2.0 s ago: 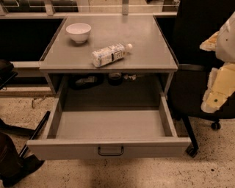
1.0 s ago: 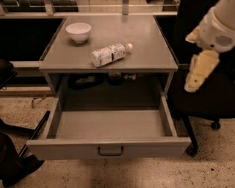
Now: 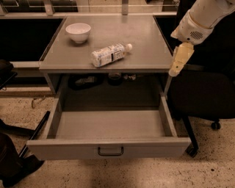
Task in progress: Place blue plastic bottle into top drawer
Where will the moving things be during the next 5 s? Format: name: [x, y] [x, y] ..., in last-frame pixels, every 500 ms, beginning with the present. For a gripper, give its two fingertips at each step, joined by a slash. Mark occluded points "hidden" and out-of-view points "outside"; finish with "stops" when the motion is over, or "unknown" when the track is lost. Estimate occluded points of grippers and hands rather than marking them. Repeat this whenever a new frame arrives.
plastic bottle with white cap: [111, 55] [111, 55] [111, 55] [111, 55] [111, 55] [111, 55] [111, 55] [110, 54] [109, 53] [111, 55] [113, 59]
robot gripper: [172, 74]/[171, 35] [160, 65]/[159, 28] [154, 59]/[154, 22] [149, 57]/[147, 21] [131, 60]/[127, 25] [128, 61]/[123, 27] [117, 66]/[112, 34] [116, 64]/[112, 39] [115, 60]/[112, 46] [118, 62]/[115, 47] [120, 66]/[118, 51]

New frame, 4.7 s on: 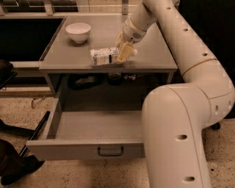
plastic bottle with white cap: [112, 55] [114, 61] [112, 69] [108, 78] [108, 85] [112, 94] [118, 106] [117, 114] [115, 117] [115, 120] [116, 121]
robot gripper: [119, 62]/[116, 47] [121, 68]/[119, 53] [119, 77]/[117, 61] [115, 86]/[113, 70] [115, 93]/[113, 77] [118, 102]/[115, 86] [122, 115]/[120, 102] [120, 123]/[119, 110] [117, 126]/[117, 112] [118, 128]/[117, 115] [119, 130]/[119, 116]

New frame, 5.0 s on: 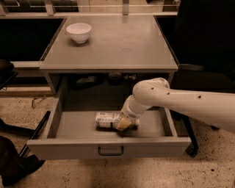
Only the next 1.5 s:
plastic bottle with white cap: [116, 121] [117, 119] [118, 118] [119, 117]

